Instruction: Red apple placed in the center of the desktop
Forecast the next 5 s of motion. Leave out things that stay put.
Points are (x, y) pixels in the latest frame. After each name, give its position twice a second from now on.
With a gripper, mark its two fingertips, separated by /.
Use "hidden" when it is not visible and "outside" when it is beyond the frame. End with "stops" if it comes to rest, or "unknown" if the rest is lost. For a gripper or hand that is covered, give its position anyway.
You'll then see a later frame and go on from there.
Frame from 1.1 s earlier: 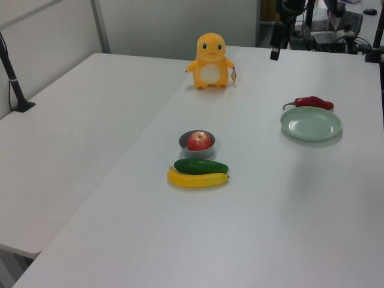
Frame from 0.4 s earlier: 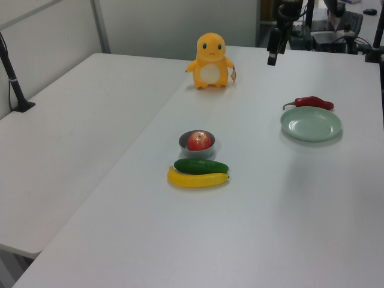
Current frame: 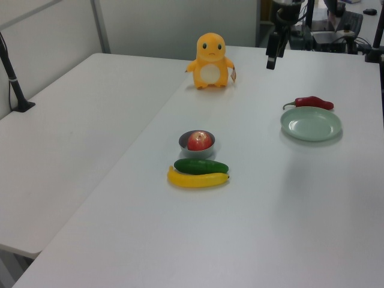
red apple: (199, 143) (199, 143) (199, 143) (199, 143) (199, 143) (199, 143) (198, 143) (192, 142) (191, 140) (191, 113) (222, 101)
gripper: (279, 58)/(270, 68) (263, 62)/(254, 73) (238, 79)/(226, 89) (219, 99)/(208, 109) (208, 112)/(196, 123) (204, 127)/(193, 140) (202, 133)/(192, 147) (199, 135)/(193, 146) (198, 133)/(192, 144) (197, 106)/(189, 116) (227, 84)/(219, 95)

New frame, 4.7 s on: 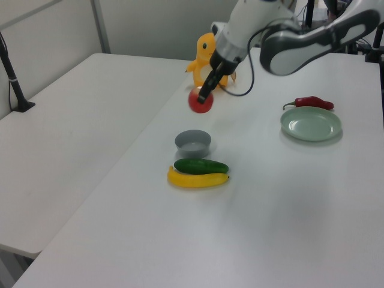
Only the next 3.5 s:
red apple: (200, 100) (237, 102) (262, 118) (263, 135) (261, 140) stops
gripper: (207, 92)/(199, 102) (242, 86)/(235, 97) (269, 107)/(264, 120) (267, 127)/(263, 139) (264, 130)/(259, 142) (265, 123)/(258, 140) (269, 81)/(258, 94) (285, 52)/(271, 61)

